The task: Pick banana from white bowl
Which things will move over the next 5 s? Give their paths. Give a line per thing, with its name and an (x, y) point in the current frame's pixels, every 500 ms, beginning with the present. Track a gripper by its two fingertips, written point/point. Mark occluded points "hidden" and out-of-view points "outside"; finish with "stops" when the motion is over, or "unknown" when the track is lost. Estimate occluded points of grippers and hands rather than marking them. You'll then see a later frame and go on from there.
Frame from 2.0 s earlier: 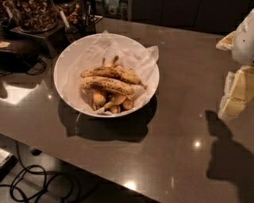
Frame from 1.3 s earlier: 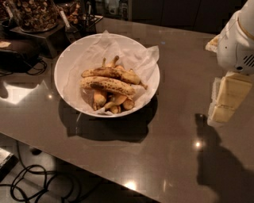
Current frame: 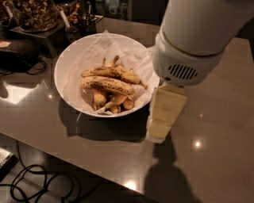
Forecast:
robot gripper: (154, 141)/(158, 62) (145, 137)/(149, 58) (134, 125)/(138, 51) (125, 118)/(128, 49) (118, 117)/(120, 53) (114, 113)/(116, 58) (111, 109)/(113, 59) (112, 105)/(113, 61) (113, 101)/(114, 64) (113, 103)/(114, 66) (113, 104)/(114, 69)

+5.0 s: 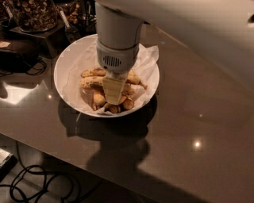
brown-spotted banana: (107, 85) (107, 86) (107, 86) (109, 86) (112, 86) (114, 85) (114, 81) (116, 82) stops
robot gripper: (113, 104)/(114, 69) (115, 97)/(116, 80) (115, 97)/(116, 81) (116, 95)/(116, 79) (117, 93)/(118, 78) (115, 92)/(116, 77) (108, 87)/(111, 73) stops

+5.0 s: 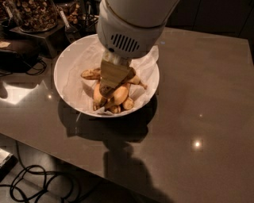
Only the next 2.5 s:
brown-spotted banana: (117, 82) (117, 82) (117, 82) (117, 82) (120, 88) (123, 94)

